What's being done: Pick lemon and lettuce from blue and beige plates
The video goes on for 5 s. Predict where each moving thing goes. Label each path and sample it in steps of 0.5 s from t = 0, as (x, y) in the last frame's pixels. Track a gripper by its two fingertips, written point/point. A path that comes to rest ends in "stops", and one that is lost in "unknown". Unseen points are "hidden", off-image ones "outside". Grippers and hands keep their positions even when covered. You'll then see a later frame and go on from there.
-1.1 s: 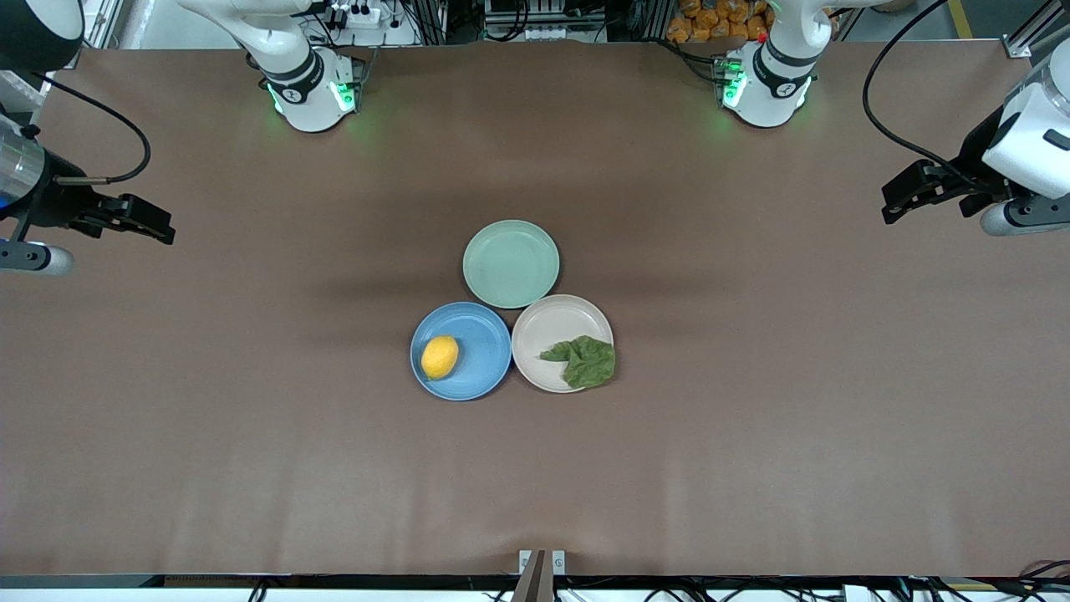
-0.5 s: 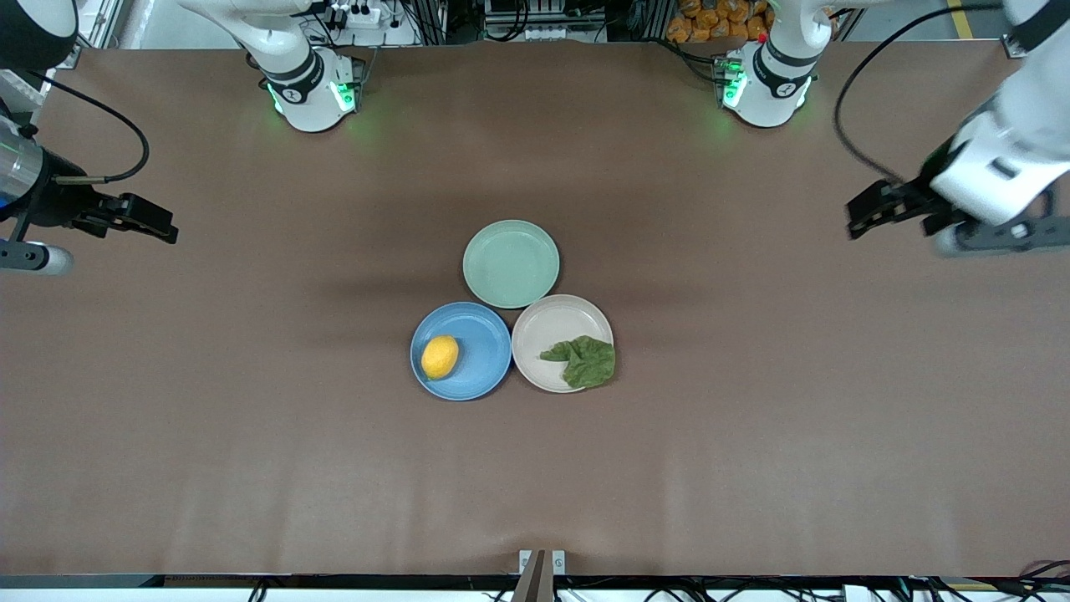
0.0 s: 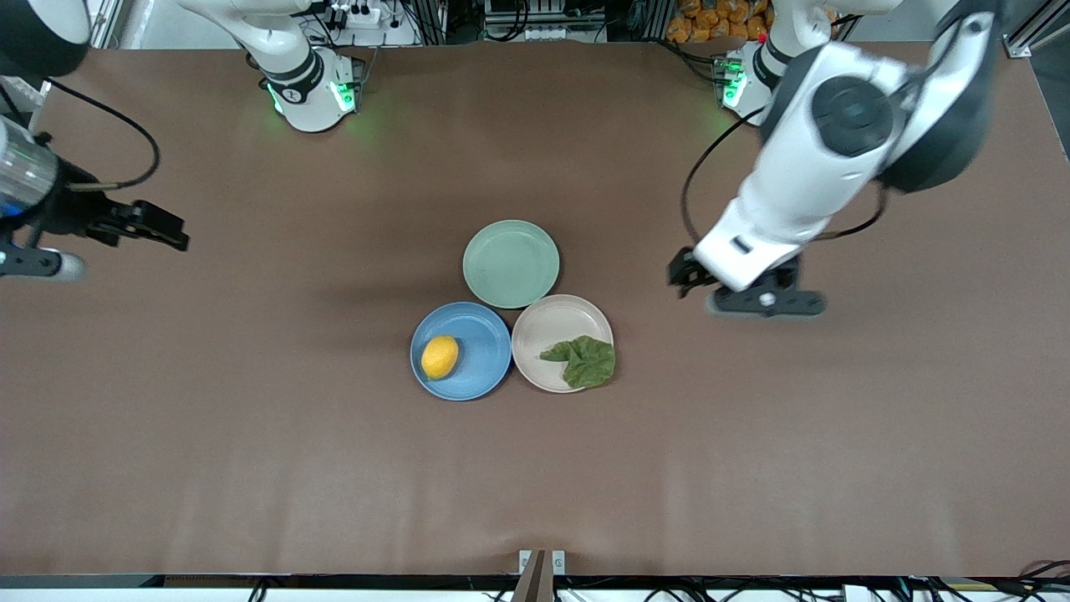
yellow lemon: (440, 356) (440, 356) (440, 356) (440, 356) (440, 356) (432, 362) (366, 354) (275, 348) (281, 345) (288, 341) (288, 340)
green lettuce leaf: (582, 360) (582, 360) (582, 360) (582, 360) (582, 360) (572, 363) (583, 370) (599, 370) (672, 376) hidden hidden
robot's left gripper: (682, 294)/(743, 297) (572, 331)/(625, 339) (548, 353)/(594, 362) (548, 349)/(592, 355) (549, 350)/(590, 354) (562, 356)/(572, 357) (582, 362)/(584, 362) (593, 354)/(596, 354) (680, 361)/(683, 361) (742, 374)/(749, 373) (750, 375)/(798, 366)
robot's right gripper: (123, 241)/(186, 245) (283, 317)/(331, 334) (391, 327)/(433, 346) (415, 339)/(454, 357) (424, 342)/(458, 358) (426, 349)/(452, 361) (352, 342)/(382, 351) (263, 340)/(293, 344) (268, 337)/(296, 340) (269, 332)/(302, 335) (236, 330)/(282, 334)

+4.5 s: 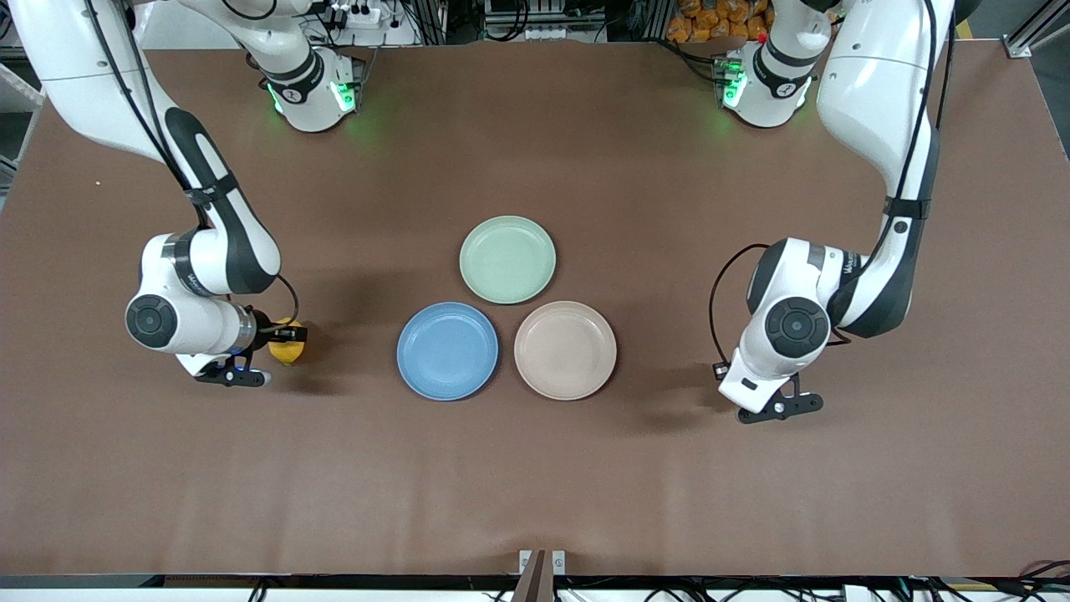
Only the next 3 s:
robot's left gripper: (741, 374)/(748, 373) (747, 377)/(793, 368) (817, 291)/(888, 285) (889, 252)/(961, 241) (884, 252)/(956, 242) (888, 253)/(960, 242) (892, 249)/(966, 247)
robot's right gripper: (270, 332)/(302, 335) (239, 330)/(284, 334) (162, 307)/(218, 312) (102, 243)/(168, 250) (103, 230)/(171, 235) stops

